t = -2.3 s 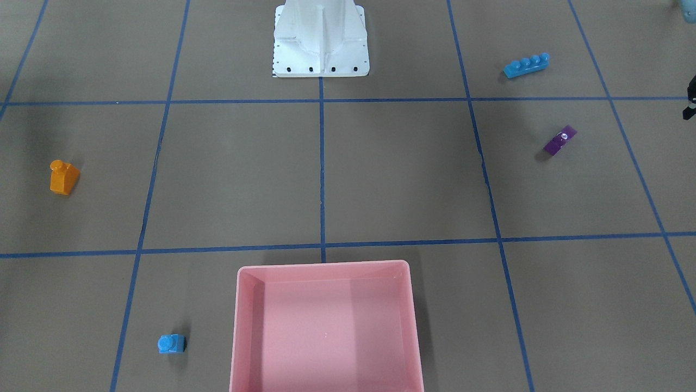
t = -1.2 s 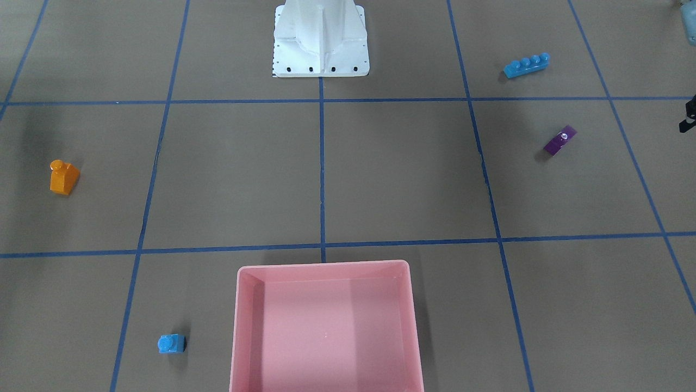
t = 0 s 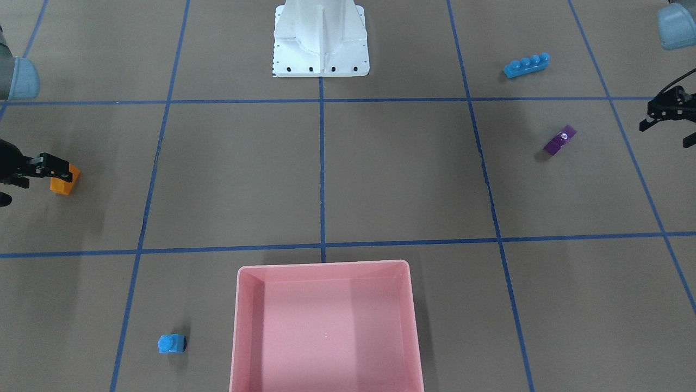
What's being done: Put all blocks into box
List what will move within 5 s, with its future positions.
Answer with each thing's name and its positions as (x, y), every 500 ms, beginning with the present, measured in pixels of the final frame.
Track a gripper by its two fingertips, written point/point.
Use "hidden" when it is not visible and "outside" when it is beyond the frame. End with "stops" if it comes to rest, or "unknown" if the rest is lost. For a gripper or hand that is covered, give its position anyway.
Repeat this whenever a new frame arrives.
orange block: (64, 177) (64, 177) (103, 201) (164, 237) (224, 273) (259, 291) (291, 307) (295, 311) stops
purple block: (560, 140) (560, 140) (560, 140) (560, 140) (560, 140) (555, 140) (545, 142) (471, 169) (406, 201) (387, 256) (369, 311)
robot's left gripper: (674, 148)/(634, 132) (644, 152)/(605, 137) (607, 157)/(572, 137) (578, 148)/(550, 125) (574, 148)/(547, 126) (569, 147)/(550, 132) (552, 146)/(542, 137) (490, 163)/(476, 155) (406, 201)/(388, 197) (375, 301)/(356, 300) (393, 324)/(353, 325)
robot's right gripper: (72, 173)/(32, 179) (80, 169)/(43, 174) (75, 180)/(60, 182) (135, 224)/(118, 223) (230, 264)/(213, 260) (282, 280)/(265, 276) (298, 300)/(282, 295) (296, 316)/(254, 304) (183, 337)/(138, 324) (149, 344)/(105, 330) (170, 353)/(130, 337)

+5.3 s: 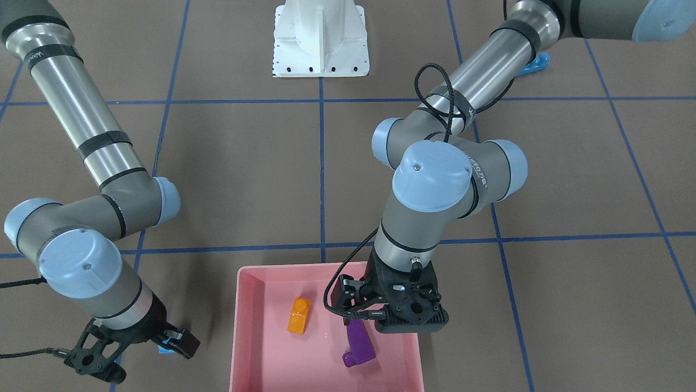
small blue block: (171, 344) (170, 343) (169, 342) (192, 336) (272, 319) (300, 330) (324, 342) stops
long blue block: (526, 66) hidden hidden hidden (526, 66) (526, 66) (526, 66) (526, 66) (526, 66) (517, 67) (501, 67)
robot's left gripper: (398, 322)/(347, 322) (394, 319)/(342, 319) (415, 277)/(368, 272) (479, 215)/(438, 207) (534, 155)/(496, 145) (544, 119)/(511, 105) (546, 89)/(519, 70) (538, 78)/(516, 57) (528, 76)/(508, 56) (521, 74)/(511, 64) (502, 73)/(494, 65)
robot's right gripper: (185, 352)/(146, 336) (188, 345)/(160, 334) (162, 353)/(147, 347) (214, 327)/(197, 319) (291, 318)/(273, 312) (313, 311)/(272, 298) (177, 245)/(130, 232) (39, 167)/outside outside outside outside

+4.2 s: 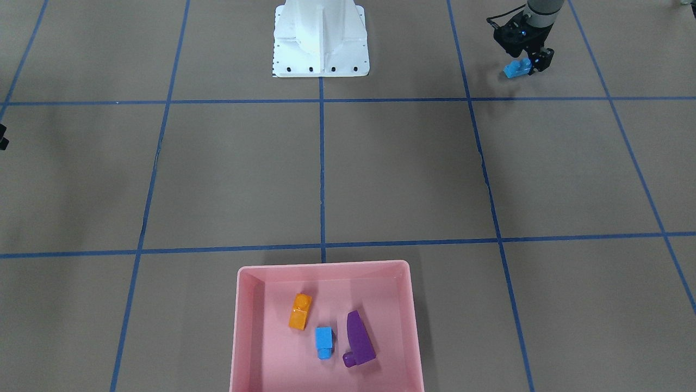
purple block: (359, 340) (359, 340) (359, 340) (359, 340) (359, 340) (359, 340) (365, 334) (370, 329) stops
long blue block: (526, 66) (511, 67) (491, 73) (440, 124) (400, 208) (381, 311) (360, 343) (345, 359) stops
robot's left gripper: (526, 76)/(507, 57) (517, 71)/(509, 64) (490, 84)/(481, 76) (441, 136)/(427, 129) (405, 217)/(386, 212) (390, 324)/(369, 323) (377, 355)/(347, 355) (365, 317)/(309, 314) (414, 224)/(364, 218) (523, 200)/(471, 188) (635, 197)/(581, 182)
robot's right gripper: outside outside outside outside outside outside outside outside outside (161, 217)/(143, 214) (273, 288)/(254, 283)

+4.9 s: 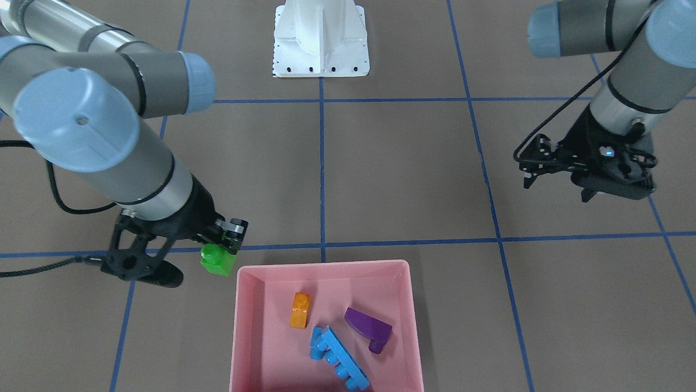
orange block: (300, 311) (304, 302) (307, 293) stops
green block: (219, 258) (254, 321) (285, 378) stops
robot's left gripper: (610, 199)/(556, 185) (680, 191)/(625, 177) outside/(649, 175) outside/(678, 177) outside outside outside outside outside outside outside
robot's right gripper: (257, 269)/(238, 265) (294, 311)/(275, 307) (273, 302)/(228, 292) (83, 260)/(42, 254) outside outside outside outside outside outside outside

